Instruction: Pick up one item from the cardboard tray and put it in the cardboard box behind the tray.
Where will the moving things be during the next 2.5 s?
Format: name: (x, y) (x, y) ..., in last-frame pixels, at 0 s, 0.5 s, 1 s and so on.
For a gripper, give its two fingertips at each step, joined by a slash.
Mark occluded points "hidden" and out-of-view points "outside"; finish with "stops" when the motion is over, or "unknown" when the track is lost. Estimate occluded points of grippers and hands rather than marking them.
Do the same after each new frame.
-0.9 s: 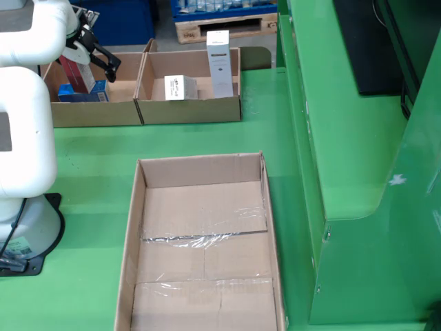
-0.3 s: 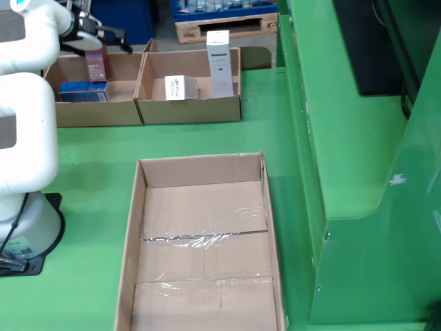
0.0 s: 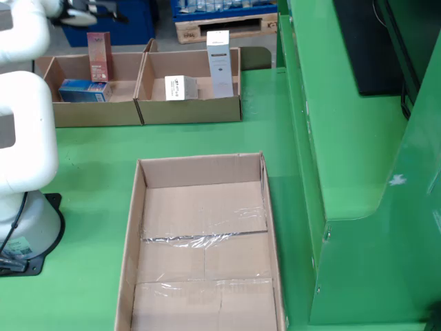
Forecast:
robot's right gripper: (85, 33)/(122, 30) outside outside outside outside outside

